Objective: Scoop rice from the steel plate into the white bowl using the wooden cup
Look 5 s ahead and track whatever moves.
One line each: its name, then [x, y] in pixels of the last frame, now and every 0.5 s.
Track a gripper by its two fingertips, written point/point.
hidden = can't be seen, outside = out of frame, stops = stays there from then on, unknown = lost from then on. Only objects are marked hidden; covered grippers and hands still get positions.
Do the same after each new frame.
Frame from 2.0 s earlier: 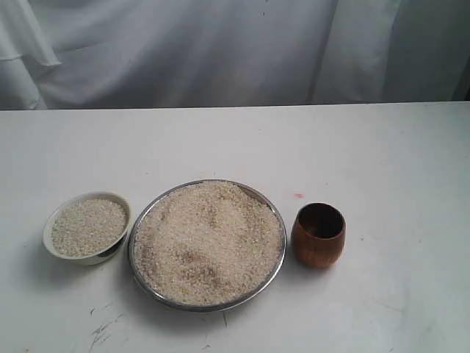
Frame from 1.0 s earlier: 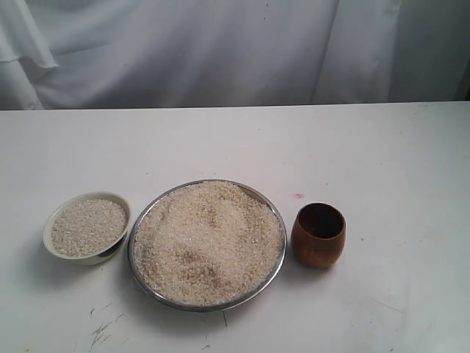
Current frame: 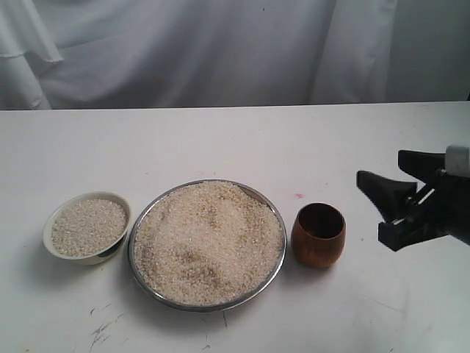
wooden cup: [318, 235] [318, 235] [318, 235] [318, 235] [314, 235] [315, 233] [317, 229] [321, 205] [323, 154] [297, 147] [271, 147]
robot's right gripper: [365, 174]/[402, 155] [316, 235]/[364, 190] [318, 251]/[360, 208] [313, 294]/[346, 248] [305, 268]/[335, 223] [298, 261]/[325, 219] [300, 254]/[320, 222] [301, 234]/[322, 207] [308, 161]/[341, 129] [293, 127]/[313, 74] [279, 177]/[267, 128]

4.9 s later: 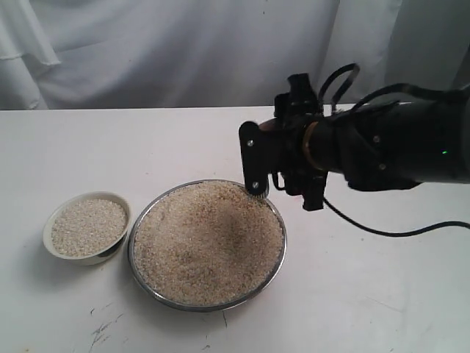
wooden cup: [276, 141] [251, 171] [225, 201] [216, 216] [211, 227] [208, 233] [206, 235] hidden hidden hidden hidden
steel plate of rice: [207, 245] [207, 245] [207, 245] [206, 246] [204, 248] [202, 251] [197, 257] [192, 264] stops
robot's right gripper: [285, 168]/[278, 117] [257, 184]/[227, 146] [251, 194]/[214, 165] [243, 219]/[207, 188] [236, 239]/[204, 203] [225, 251]/[202, 208] [221, 255]/[201, 210] [218, 263]/[201, 216] [212, 235]/[195, 188] [197, 200]/[178, 153] [159, 173]/[140, 126]

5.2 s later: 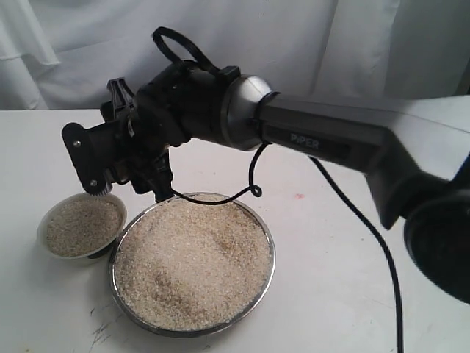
wooden cup: hidden [109, 184] [81, 170] [72, 177] [72, 175] [69, 168] [60, 152] [58, 145] [49, 137] hidden hidden
robot's right gripper: [141, 174]/[120, 127] [127, 188]/[99, 147] [110, 165]/[74, 127] [94, 177]/[52, 147] [95, 170]/[48, 147] [92, 162]/[41, 146] [83, 143]/[26, 132] [76, 140]/[17, 127] [74, 137]/[14, 124] [68, 119]/[21, 76] [155, 113]/[143, 60]

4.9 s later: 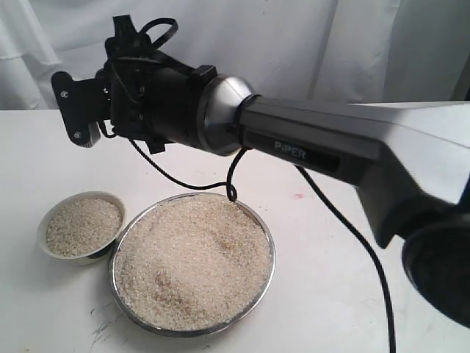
wooden cup: hidden hidden [209, 188] [194, 193] [180, 198] [166, 203] [178, 217] [178, 224] [179, 226] [184, 232] [185, 236]
robot's right gripper: [144, 108]/[130, 55] [213, 166]/[195, 118] [231, 197]/[204, 155] [225, 186]/[186, 159] [209, 187]/[172, 163] [187, 207]/[144, 188] [199, 223]/[156, 206] [201, 233]/[163, 207] [202, 235]/[163, 209] [207, 238]/[167, 214] [208, 244]/[170, 216]

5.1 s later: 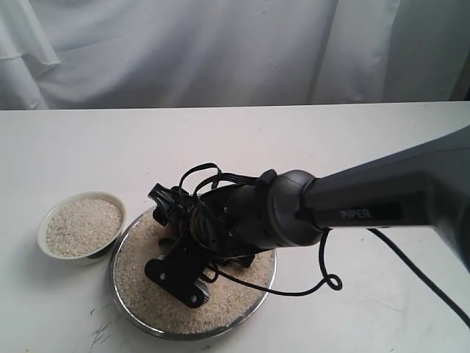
wooden cup: [185, 237] [187, 243] [192, 243] [198, 240] [201, 229] [199, 213] [182, 193] [137, 177] [100, 176] [71, 176] [65, 172]
robot's right gripper: [209, 245]/[170, 218] [210, 257]/[172, 227] [213, 254]/[175, 223] [217, 245]/[181, 212] [214, 248]/[180, 213] [213, 233]/[180, 195] [187, 223]/[159, 179] [147, 196]/[122, 152] [102, 197]/[67, 161] [89, 177]/[48, 145] [88, 172]/[43, 145]

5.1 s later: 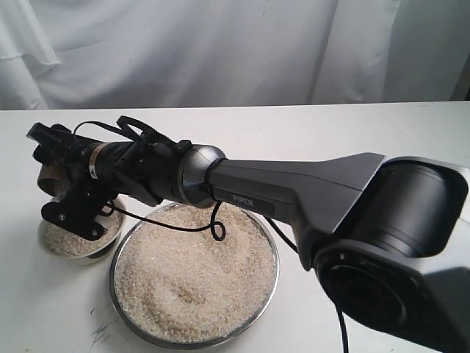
wooden cup: [65, 171] [62, 167] [59, 163] [54, 155] [46, 148] [64, 109] [140, 57] [216, 93] [262, 119] [274, 62] [275, 7]
robot's right gripper: [87, 171]/[42, 145] [79, 161]/[31, 138] [79, 158]/[29, 139] [73, 150]/[20, 135] [61, 139]/[7, 127] [65, 133]/[26, 96] [128, 61]/[161, 27] [203, 144]/[230, 117] [248, 147]/[272, 126] [250, 71]/[279, 47] [248, 45]/[281, 30]

